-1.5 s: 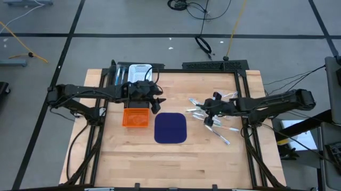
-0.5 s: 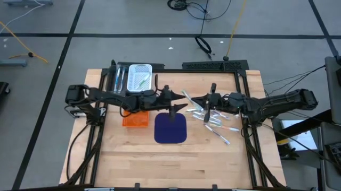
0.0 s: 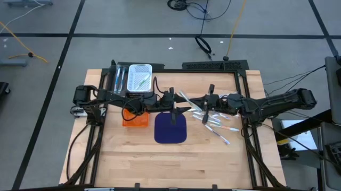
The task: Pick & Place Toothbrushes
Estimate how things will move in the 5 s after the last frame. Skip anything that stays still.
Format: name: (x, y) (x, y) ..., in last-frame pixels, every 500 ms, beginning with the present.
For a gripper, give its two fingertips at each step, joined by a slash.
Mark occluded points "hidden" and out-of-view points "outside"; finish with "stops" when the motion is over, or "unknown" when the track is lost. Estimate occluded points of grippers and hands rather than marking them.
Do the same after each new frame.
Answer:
green toothbrush: (189, 101) (188, 102) (186, 103) (166, 91) (141, 79) (141, 79) stops
robot's left gripper: (190, 101)/(191, 108) (191, 104)/(191, 104) (189, 104)/(189, 104) (169, 91)/(169, 91) (146, 77)/(146, 77) (139, 73)/(139, 73) (138, 76)/(138, 76) (138, 77)/(138, 77) (136, 75)/(141, 77) (149, 75)/(153, 77) (163, 89)/(165, 93)
robot's right gripper: (190, 99)/(190, 99) (188, 100)/(188, 100) (188, 100)/(189, 100) (191, 105)/(192, 100) (192, 107)/(194, 102) (192, 107)/(194, 103) (193, 108)/(194, 104) (193, 109)/(194, 105) (194, 109)/(195, 106) (199, 112)/(200, 109) (210, 113)/(212, 110)

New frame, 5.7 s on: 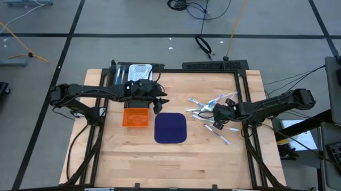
purple toothbrush: (220, 114) (211, 110) (203, 106) (196, 102) (191, 99) (191, 100) (191, 100) (191, 100) (184, 99) (157, 92) (145, 95)
robot's left gripper: (167, 95)/(169, 101) (167, 96)/(169, 101) (169, 95)/(170, 100) (175, 93)/(176, 99) (185, 94)/(186, 101) (190, 95)/(191, 101) (191, 99)/(191, 99) (191, 99)/(191, 99) (184, 98)/(184, 98) (157, 93)/(157, 93) (144, 91)/(144, 91)
robot's right gripper: (217, 115)/(219, 112) (219, 114)/(219, 114) (211, 109)/(211, 109) (195, 102)/(195, 102) (193, 102)/(193, 102) (193, 102)/(193, 102) (193, 102)/(193, 102) (193, 103)/(193, 103) (192, 105)/(194, 101) stops

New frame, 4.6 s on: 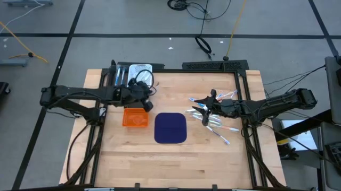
purple toothbrush: (151, 91) (143, 96) (141, 98) (141, 98) (142, 98) hidden hidden hidden hidden hidden hidden
purple toothbrush: (217, 135) (217, 135) (217, 135) (217, 135) (217, 135) (217, 135) (217, 135) (217, 135) (217, 135) (209, 128) (198, 117)
robot's left gripper: (152, 92)/(152, 92) (142, 92)/(142, 92) (139, 95)/(139, 95) (138, 94)/(140, 97) (153, 94)/(155, 98) (162, 96)/(164, 100) (162, 96)/(164, 100) (162, 96)/(164, 100) (162, 96)/(164, 100) (164, 95)/(165, 99) (173, 97)/(174, 101)
robot's right gripper: (193, 106)/(194, 102) (193, 106)/(194, 101) (193, 106)/(194, 101) (193, 106)/(194, 102) (195, 111)/(197, 106) (208, 126)/(209, 122) (214, 136)/(215, 132) (215, 137)/(216, 133) (216, 134)/(216, 134) (209, 131)/(209, 130) (196, 116)/(196, 116)

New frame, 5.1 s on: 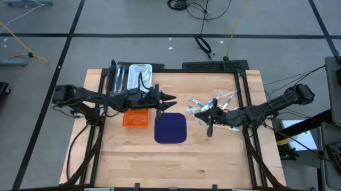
purple toothbrush: (196, 115) (195, 114) (194, 112) (193, 111) (192, 111) (190, 110) (178, 105) (154, 97) (146, 97) (140, 97) (139, 99)
robot's left gripper: (176, 98)/(177, 103) (185, 102)/(185, 107) (189, 105)/(189, 110) (191, 104)/(191, 109) (192, 107)/(192, 107) (192, 108)/(192, 108) (180, 100)/(180, 101) (161, 91)/(161, 91) (153, 88)/(154, 89) (144, 89)/(144, 89) (141, 91)/(142, 91)

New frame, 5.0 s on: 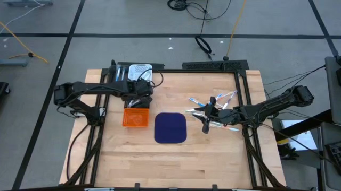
orange toothbrush: (225, 127) (225, 127) (225, 127) (225, 127) (225, 127) (225, 128) (225, 129) (221, 127) (205, 118) (192, 112) (191, 111)
robot's left gripper: (141, 91)/(142, 91) (140, 90)/(143, 93) (144, 90)/(148, 94) (164, 94)/(167, 100) (172, 100)/(174, 107) (173, 101)/(174, 107) (173, 100)/(174, 107) (173, 100)/(174, 107) (175, 99)/(176, 106) (180, 99)/(181, 106) (188, 99)/(188, 107)
robot's right gripper: (193, 114)/(194, 109) (193, 114)/(194, 109) (195, 115)/(196, 111) (206, 124)/(207, 120) (220, 129)/(222, 125) (227, 130)/(229, 126) (228, 129)/(229, 128) (220, 131)/(220, 130) (200, 121)/(200, 121) (191, 110)/(191, 110) (189, 109)/(189, 109)

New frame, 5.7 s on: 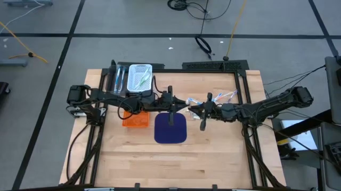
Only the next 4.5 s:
orange toothbrush: (190, 109) (189, 109) (174, 110) (152, 111) (137, 113) (135, 114) (135, 115) (137, 116) stops
robot's left gripper: (189, 104)/(189, 105) (189, 105)/(189, 105) (176, 107)/(176, 107) (155, 107)/(155, 107) (142, 107)/(142, 107) (139, 108)/(139, 108) (140, 110)/(140, 110) (139, 109)/(141, 111) (143, 108)/(146, 112) (167, 103)/(169, 108)
robot's right gripper: (189, 108)/(189, 107) (189, 110)/(190, 106) (189, 113)/(191, 107) (190, 113)/(191, 107) (190, 113)/(192, 108) (190, 113)/(192, 107) (190, 113)/(192, 108) (190, 113)/(192, 108) (191, 114)/(193, 108) (201, 104)/(204, 100)

